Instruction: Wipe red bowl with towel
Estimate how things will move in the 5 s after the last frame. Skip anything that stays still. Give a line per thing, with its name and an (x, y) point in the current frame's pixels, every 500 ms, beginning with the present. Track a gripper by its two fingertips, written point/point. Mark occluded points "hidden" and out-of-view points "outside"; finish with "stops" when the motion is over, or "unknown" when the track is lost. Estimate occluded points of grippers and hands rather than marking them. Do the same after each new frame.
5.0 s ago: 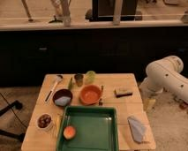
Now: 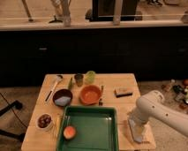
gray towel: (137, 129) (137, 128) (137, 126) (137, 125) (136, 124) (136, 123) (136, 122) (136, 121) (136, 120) (136, 119) (135, 118)
robot's right gripper: (136, 135)/(127, 115) (136, 137)/(127, 116) (137, 138)/(127, 117) (137, 139)/(128, 118) (137, 139)/(128, 120) (136, 138)/(129, 123) (134, 132)/(132, 128) (134, 130)/(134, 129) (136, 128)/(135, 127) (135, 123)/(134, 122) (131, 118)/(131, 117)

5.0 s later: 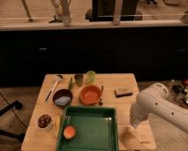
gray towel: (135, 118) (132, 115) (128, 112) (124, 109) (121, 106) (117, 103) (114, 101) (110, 98) (106, 95) (103, 92) (99, 89)
robot's right gripper: (131, 118)/(131, 117) (127, 113)/(126, 112) (122, 109)/(121, 107) (116, 105)/(115, 104) (110, 102)/(110, 100) (106, 100)/(105, 98) (102, 98)/(102, 97) (99, 97)/(98, 95) (97, 94)/(96, 93) (95, 93)/(95, 92) (94, 90)/(93, 89)

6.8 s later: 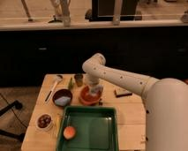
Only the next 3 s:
gray towel: (95, 89) (91, 92) (91, 94) (90, 95) (90, 95) (91, 94) (90, 93)
robot's right gripper: (90, 89)/(89, 88) (87, 90)/(86, 89) (86, 91)/(86, 90) (87, 93)/(86, 92) (87, 94)/(87, 93) (89, 92)/(88, 91) (85, 92)/(84, 91)

